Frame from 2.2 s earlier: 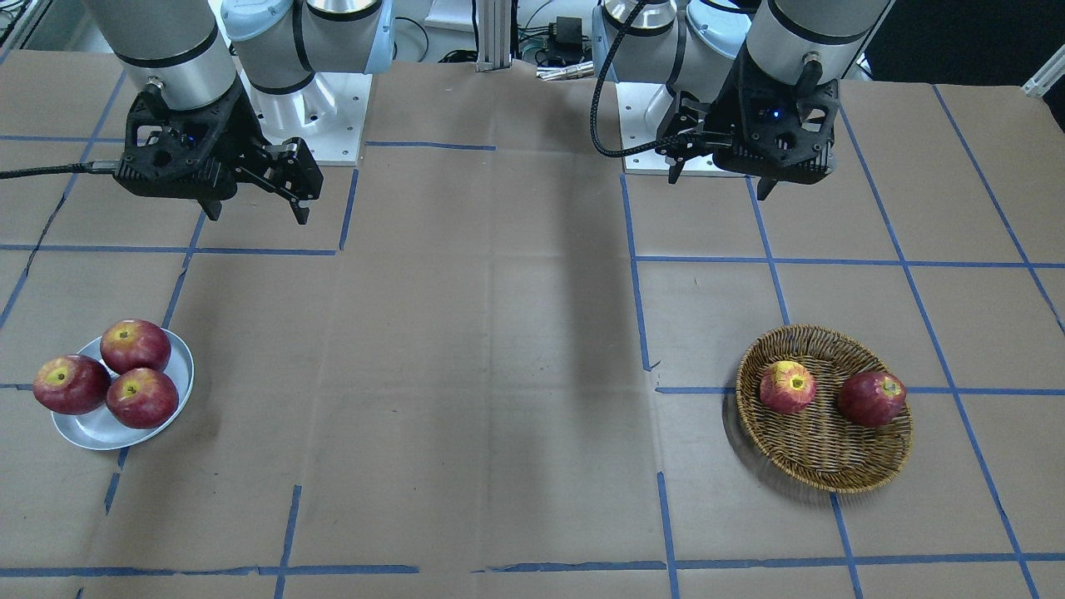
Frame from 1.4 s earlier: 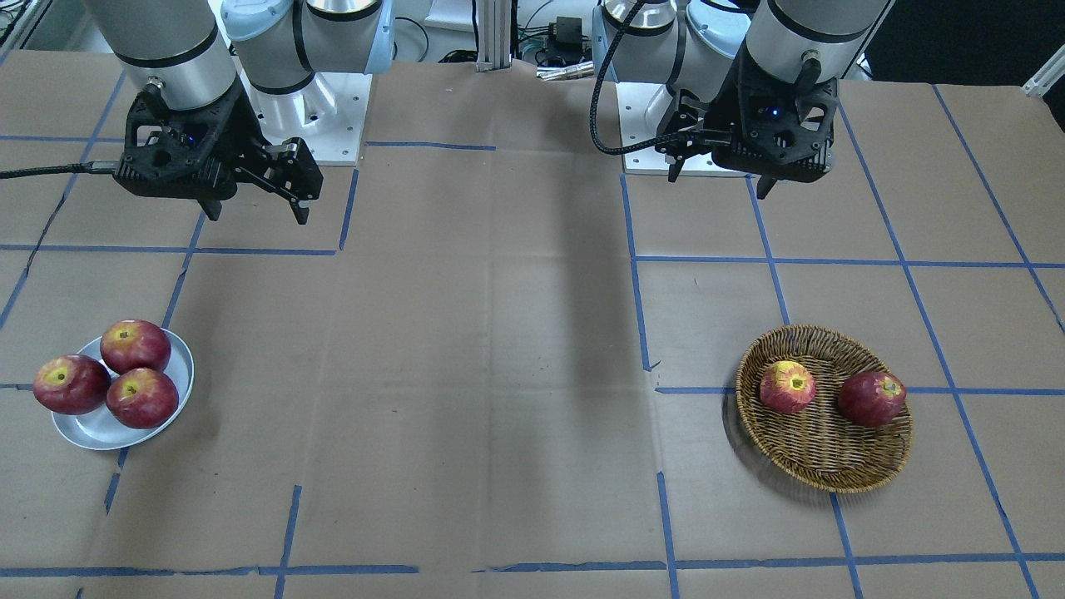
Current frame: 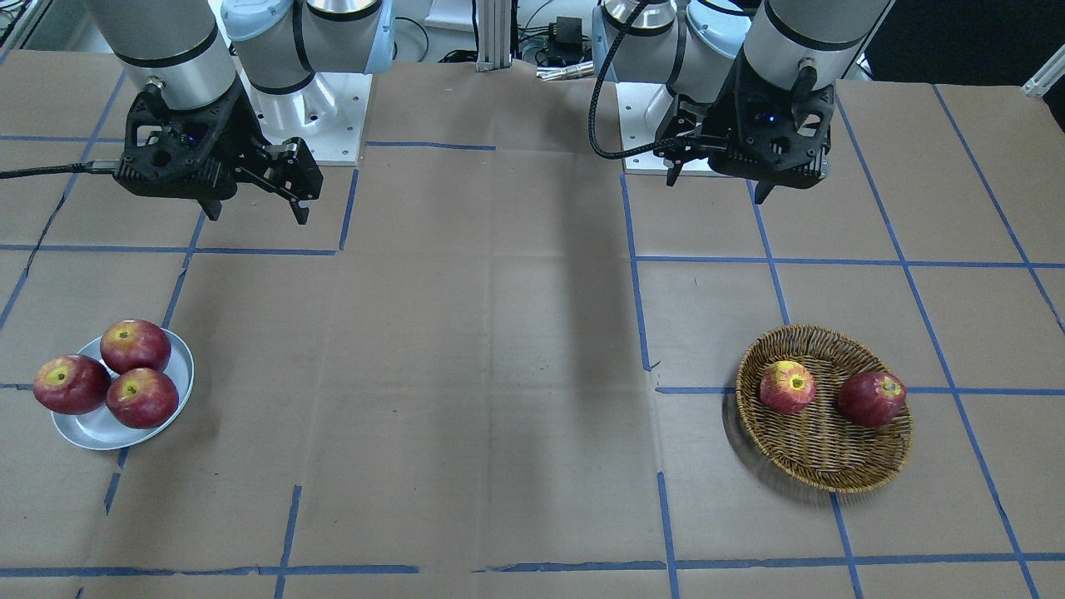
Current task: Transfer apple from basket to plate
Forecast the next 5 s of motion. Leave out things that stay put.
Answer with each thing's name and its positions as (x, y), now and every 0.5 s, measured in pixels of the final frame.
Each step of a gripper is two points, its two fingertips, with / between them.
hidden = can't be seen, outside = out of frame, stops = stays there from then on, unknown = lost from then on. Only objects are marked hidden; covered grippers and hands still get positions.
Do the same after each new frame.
small red-yellow apple: (787, 386) (787, 386) (787, 386) (787, 386) (787, 386) (787, 386) (787, 386) (787, 386) (785, 385) (773, 380) (761, 375)
robot's left gripper: (753, 199)/(673, 183) (765, 235)/(689, 214) (814, 280)/(745, 259) (832, 330)/(767, 308) (839, 357)/(776, 337) (835, 384)/(774, 364) (831, 403)/(772, 384) (817, 401)/(761, 382) (801, 393)/(752, 376) (799, 390)/(761, 377) (806, 381)/(773, 371)

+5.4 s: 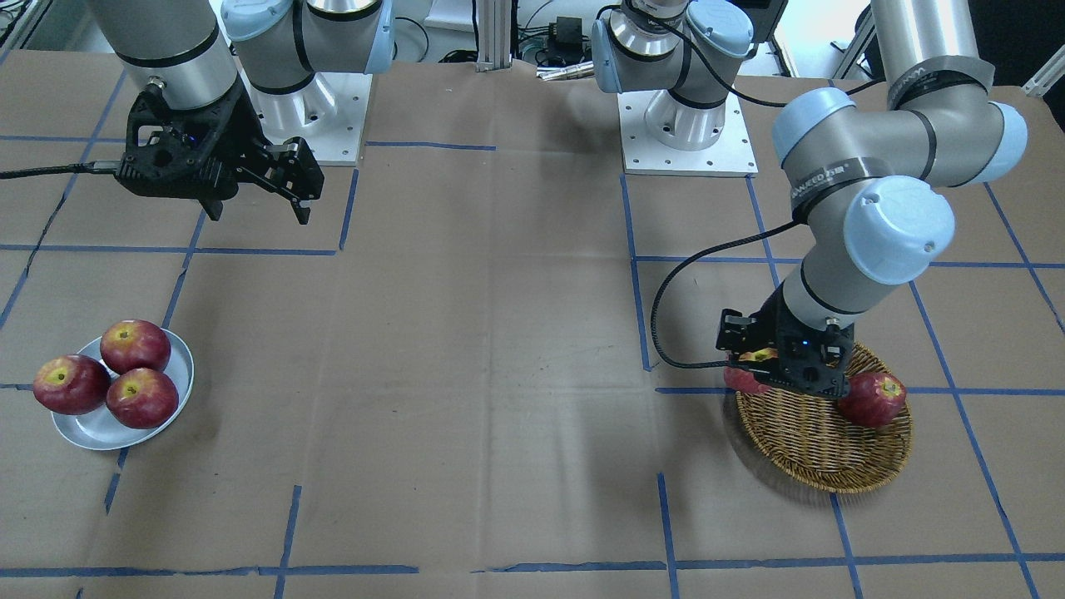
small red-yellow apple: (751, 371) (677, 364) (604, 356) (547, 361) (510, 379) (498, 385) (492, 388) stops
robot's left gripper: (767, 367)/(731, 359) (682, 357)/(646, 351) (620, 348)/(584, 344) (570, 358)/(536, 354) (533, 377)/(500, 373) (505, 394)/(473, 390) (509, 392)/(476, 388) (523, 386)/(462, 380) (597, 320)/(524, 314) (720, 236)/(641, 225) (755, 224)/(677, 212)
robot's right gripper: (303, 218)/(223, 214) (303, 218)/(223, 214) (302, 218)/(222, 215) (302, 218)/(222, 215) (302, 218)/(222, 215) (302, 218)/(222, 215) (302, 218)/(222, 215) (302, 218)/(222, 215) (301, 218)/(222, 215) (304, 217)/(224, 214) (321, 234)/(243, 228)

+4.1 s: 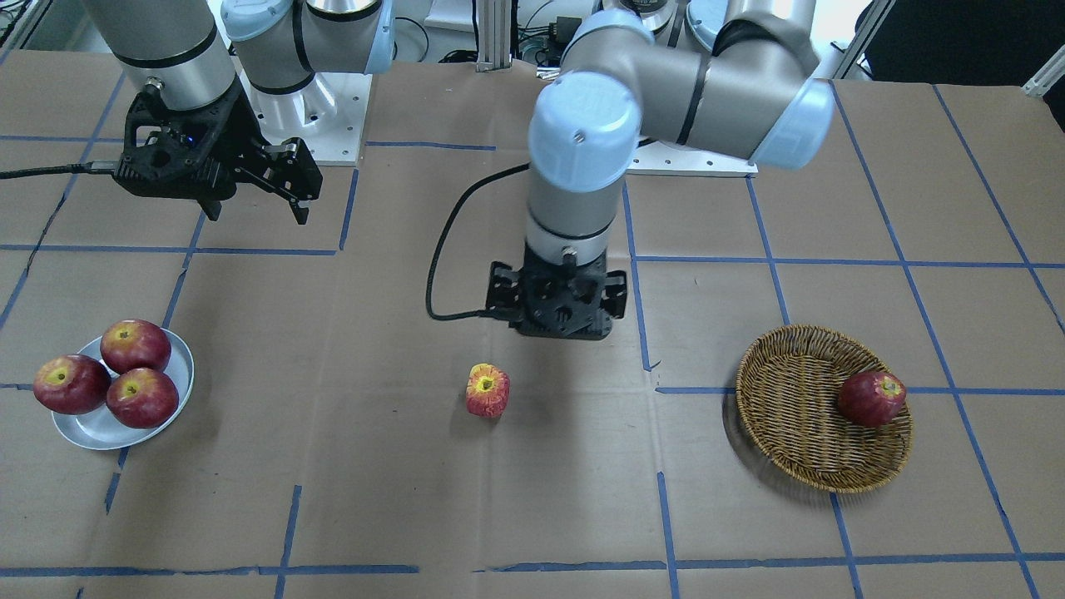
small red-yellow apple: (486, 391) (486, 391) (486, 391) (486, 391) (486, 391) (486, 391) (479, 391) (401, 368) (312, 346) (223, 348) (133, 350)
robot's left gripper: (611, 308)/(537, 302) (731, 232)/(652, 221) (754, 225)/(676, 212) (752, 228)/(675, 215) (753, 228)/(676, 215) (776, 220)/(696, 211) (784, 186)/(702, 179) (791, 184)/(710, 177) (788, 193)/(707, 186) stops
robot's right gripper: (301, 218)/(222, 215) (305, 217)/(225, 213) (331, 239)/(253, 233) (446, 301)/(373, 295) (507, 367)/(443, 361) (516, 395)/(458, 390) (502, 400)/(467, 397) (442, 372)/(404, 370) (276, 335)/(234, 336) (141, 324)/(98, 327) (101, 345)/(58, 349)

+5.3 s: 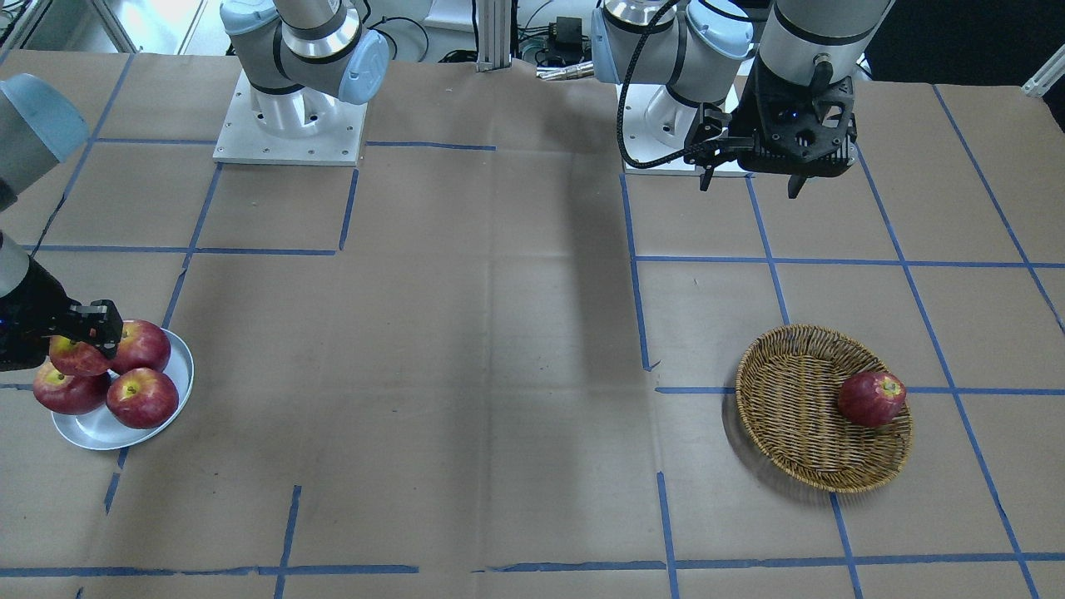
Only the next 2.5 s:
robot's right gripper: (110, 353)/(69, 358) (112, 348)/(71, 352) (112, 344)/(39, 350) (111, 347)/(32, 356) (155, 291)/(70, 298) (253, 229)/(168, 229)

